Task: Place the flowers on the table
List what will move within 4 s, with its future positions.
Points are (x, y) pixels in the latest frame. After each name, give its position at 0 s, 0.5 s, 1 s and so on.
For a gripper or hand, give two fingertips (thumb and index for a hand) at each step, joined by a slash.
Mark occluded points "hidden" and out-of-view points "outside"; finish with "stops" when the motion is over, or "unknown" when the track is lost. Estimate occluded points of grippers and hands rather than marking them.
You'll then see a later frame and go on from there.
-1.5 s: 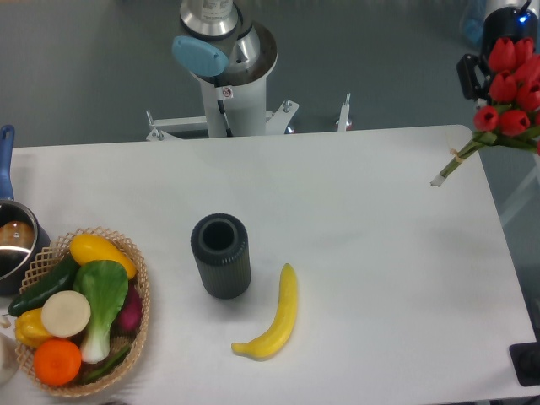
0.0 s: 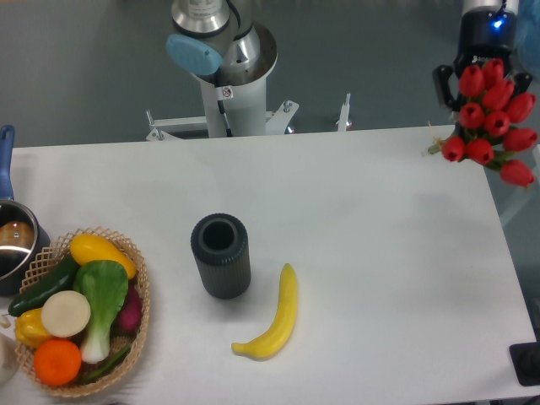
red tulip bouquet: (488, 125) (448, 192) (426, 257) (409, 298) (394, 308) (384, 310) (375, 309) stops
human hand: outside outside outside outside outside (221, 401)/(226, 376) (224, 398)/(232, 376) (234, 390)/(244, 377) (236, 394)/(246, 386)
gripper: (487, 140)/(457, 138) (458, 183)/(430, 181) (439, 246)/(412, 240) (427, 285)/(402, 278) (411, 298)/(387, 290) (403, 303)/(377, 295) (414, 304)/(373, 291) (463, 269)/(409, 260) (506, 199)/(449, 189)

